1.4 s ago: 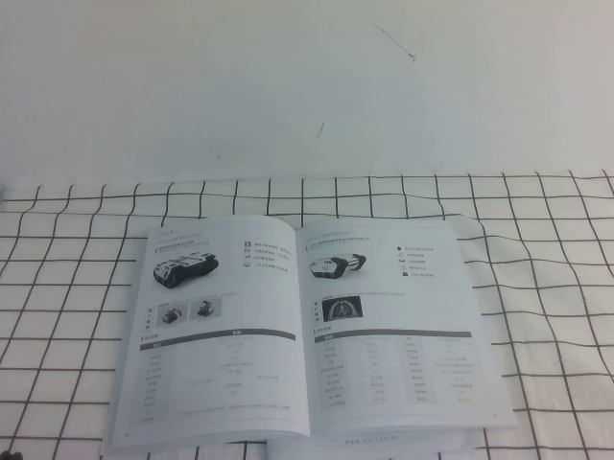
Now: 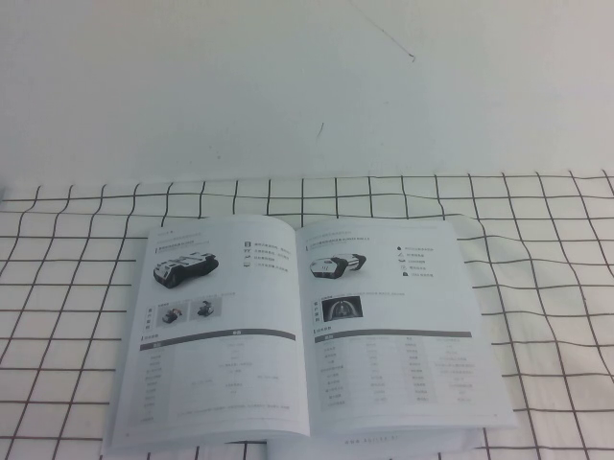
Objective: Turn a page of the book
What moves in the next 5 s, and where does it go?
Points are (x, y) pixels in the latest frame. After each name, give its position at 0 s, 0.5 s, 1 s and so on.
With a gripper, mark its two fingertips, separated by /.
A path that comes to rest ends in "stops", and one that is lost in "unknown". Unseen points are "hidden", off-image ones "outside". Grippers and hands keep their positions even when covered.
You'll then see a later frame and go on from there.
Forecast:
printed book page: (398, 324) (398, 324) (398, 324) (398, 324) (398, 324) (398, 323) (398, 321) (396, 319) (388, 309) (394, 313) (400, 317)
robot's left gripper: outside outside outside (111, 294)/(111, 294) (235, 292)/(236, 292) (241, 326)/(242, 326) (244, 333)/(244, 333) (244, 334)/(245, 334) (248, 335)/(248, 335) stops
robot's right gripper: outside outside outside outside outside (491, 297)/(505, 288) (442, 320)/(474, 310) (438, 325)/(471, 317) (398, 294)/(427, 297) (413, 274)/(439, 269) (454, 322)/(483, 315)

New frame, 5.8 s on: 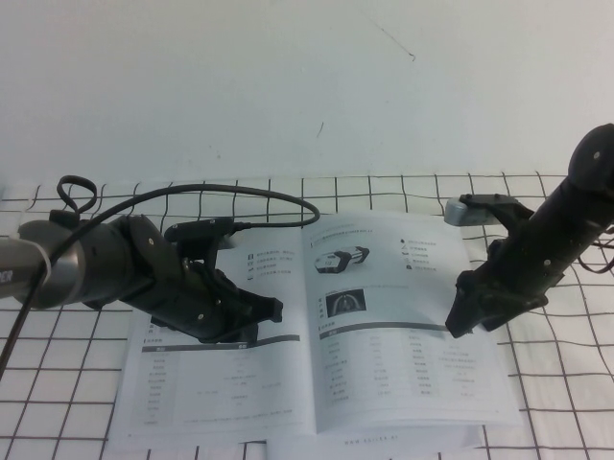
printed book page: (402, 317) (404, 319) (404, 319) (402, 317) (401, 315) (404, 317) (406, 319) (405, 319) (403, 318) (396, 311) (378, 300)
robot's left gripper: (252, 334)/(252, 334) (252, 334)/(252, 334) (253, 335)/(253, 335) (254, 336)/(254, 336) (259, 312)/(259, 312) (272, 325)/(272, 325) (287, 337)/(287, 337) stops
robot's right gripper: (452, 330)/(481, 324) (426, 309)/(452, 306) (466, 338)/(492, 331) (442, 331)/(466, 328) (438, 327)/(462, 325) (480, 308)/(508, 301) (476, 330)/(505, 325) (455, 325)/(483, 322) (464, 327)/(493, 323) (447, 326)/(474, 324) (414, 312)/(437, 315)

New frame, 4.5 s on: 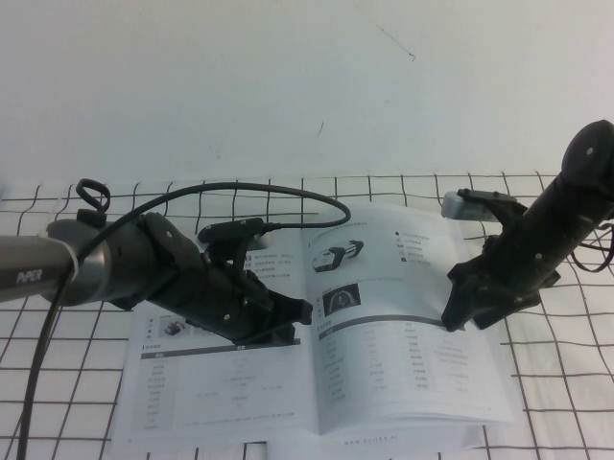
printed book page: (396, 311) (378, 300) (359, 288) (347, 277) (353, 274) (372, 276) (372, 268) (363, 258) (344, 248) (321, 245) (287, 271)
robot's left gripper: (286, 335)/(286, 335) (286, 335)/(286, 335) (286, 335)/(286, 335) (286, 334)/(286, 334) (282, 325)/(282, 325) (270, 298)/(270, 298) (324, 338)/(324, 339) (465, 391)/(465, 392) (418, 321)/(419, 321) (367, 325)/(367, 325) (314, 322)/(314, 322)
robot's right gripper: (447, 326)/(474, 324) (414, 312)/(437, 315) (388, 296)/(408, 302) (363, 264)/(377, 275) (358, 231)/(370, 244) (363, 240)/(375, 251) (360, 232)/(372, 244) (355, 214)/(366, 228) (356, 203)/(365, 216) (368, 163)/(378, 172) (422, 220)/(430, 216)

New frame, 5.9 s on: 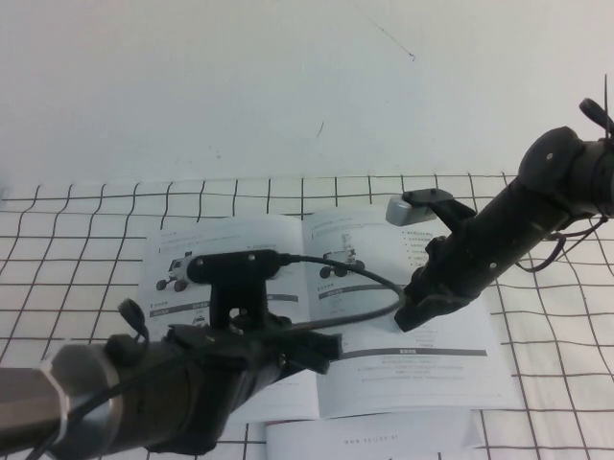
robot's left gripper: (283, 333)/(283, 333) (257, 341)/(257, 341) (256, 338)/(256, 338) (264, 182)/(264, 182) (290, 333)/(290, 333) (123, 243)/(123, 243) (99, 308)/(99, 308) (99, 308)/(99, 309) (60, 299)/(60, 299) outside outside
robot's right gripper: (403, 322)/(403, 322) (417, 362)/(417, 362) (413, 318)/(413, 317) (541, 204)/(541, 204) outside outside outside outside stops

